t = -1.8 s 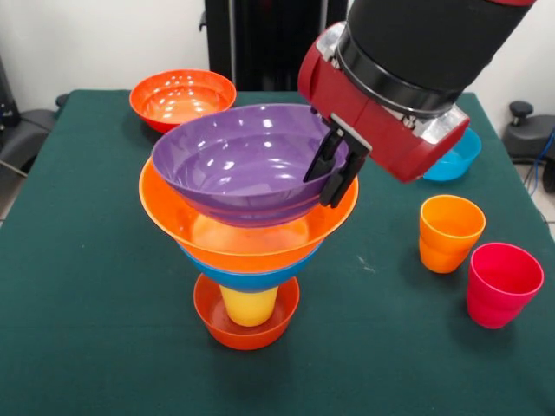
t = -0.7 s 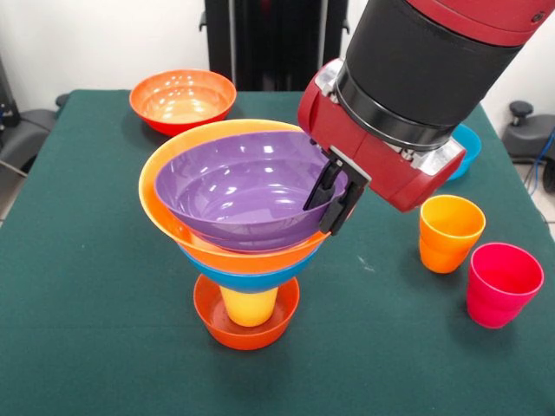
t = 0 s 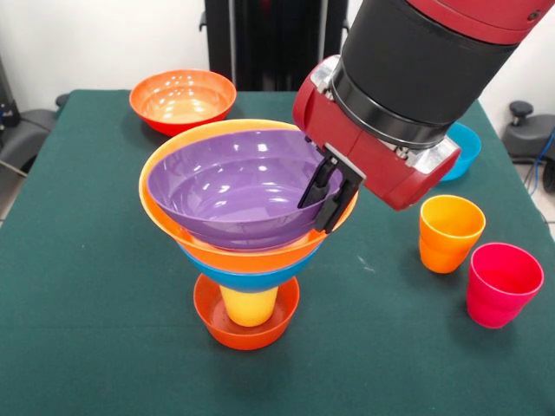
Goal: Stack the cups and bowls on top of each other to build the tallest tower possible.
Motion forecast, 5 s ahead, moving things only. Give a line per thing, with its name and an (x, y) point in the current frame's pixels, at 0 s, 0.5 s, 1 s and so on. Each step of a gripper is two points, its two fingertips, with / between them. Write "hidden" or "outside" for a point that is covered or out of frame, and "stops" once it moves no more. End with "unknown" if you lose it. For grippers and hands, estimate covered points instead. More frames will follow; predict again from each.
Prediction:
purple bowl: (245, 189) (245, 189) (243, 189) (232, 192) (226, 187) (224, 180) (224, 176) (228, 170) (236, 162) (240, 158) (241, 158)
gripper: (313, 226)/(313, 226) (313, 225)/(313, 225) (311, 225)/(311, 225) (298, 230)/(298, 230) (293, 224)/(293, 224) (295, 211)/(295, 211) (295, 207)/(295, 207) (295, 205)/(295, 205) (302, 192)/(302, 192) (306, 189)/(306, 189) (306, 189)/(306, 189)

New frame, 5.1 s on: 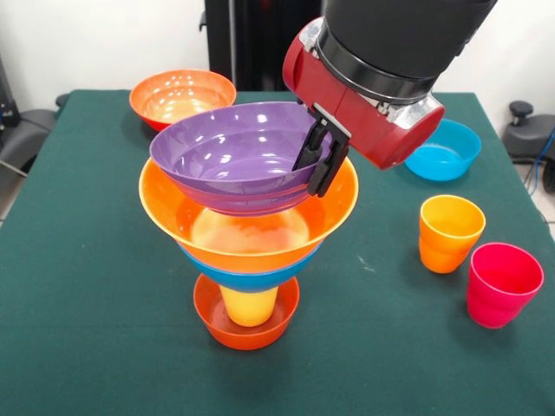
purple bowl: (241, 158) (240, 162) (241, 167) (241, 168) (240, 183) (239, 193) (239, 193) (239, 193) (243, 198) (255, 215) (251, 209)
gripper: (306, 189)/(306, 189) (305, 193)/(305, 193) (306, 198)/(306, 198) (307, 199)/(307, 199) (306, 215)/(306, 215) (305, 225)/(305, 225) (305, 225)/(305, 225) (305, 225)/(305, 225) (305, 225)/(305, 225) (322, 241)/(286, 207) (326, 241)/(288, 207)

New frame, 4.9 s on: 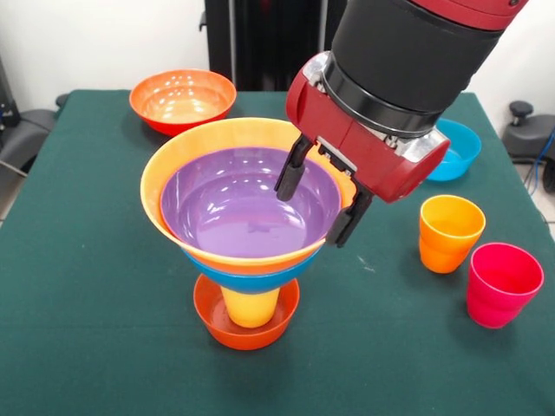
gripper: (326, 241)/(288, 206) (326, 242)/(289, 207) (327, 237)/(289, 203) (330, 214)/(292, 179) (334, 212)/(296, 177) (364, 210)/(324, 176) (417, 211)/(374, 178) (435, 222)/(393, 191) (439, 230)/(402, 197) (447, 226)/(413, 191) (447, 219)/(416, 186)

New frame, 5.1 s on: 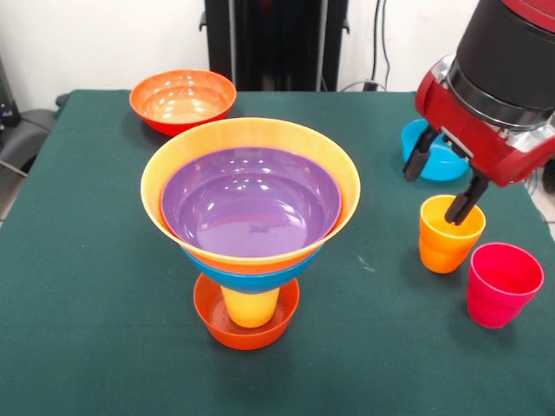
gripper: (445, 219)/(414, 187) (425, 217)/(397, 188) (428, 210)/(401, 181) (440, 218)/(412, 191) (458, 237)/(428, 210) (459, 240)/(428, 213) (438, 237)/(408, 210) (424, 222)/(397, 196) (428, 210)/(402, 185) (436, 204)/(410, 180) (438, 211)/(412, 187)

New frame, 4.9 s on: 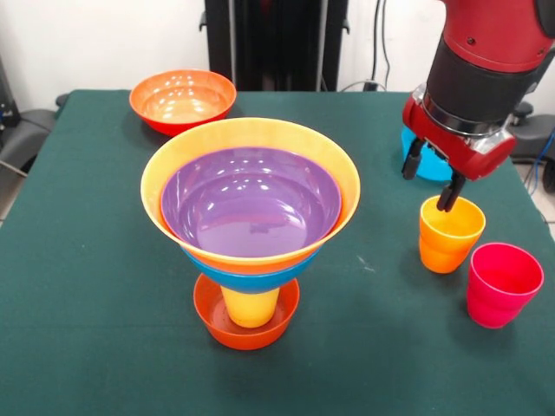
gripper: (437, 208)/(412, 185) (444, 226)/(417, 203) (435, 250)/(407, 227) (422, 252)/(396, 230) (421, 240)/(395, 218) (426, 215)/(400, 194) (426, 197)/(402, 177) (426, 189)/(403, 170) (446, 187)/(421, 168) (456, 186)/(431, 168) (452, 186)/(426, 167)

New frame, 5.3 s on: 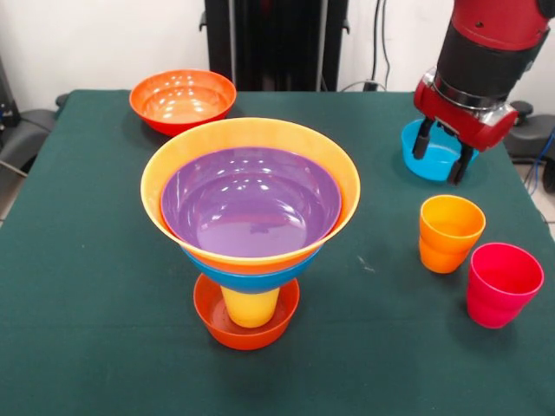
orange cup: (450, 233) (450, 233) (450, 233) (450, 233) (450, 233) (450, 233) (441, 236) (433, 237) (437, 240) stops
gripper: (448, 182)/(422, 163) (456, 182)/(428, 163) (463, 191)/(434, 172) (447, 203)/(420, 183) (441, 206)/(415, 186) (435, 223)/(410, 203) (420, 246)/(396, 227) (414, 249)/(391, 230) (415, 239)/(415, 239) (413, 240)/(413, 240) (409, 239)/(409, 239)

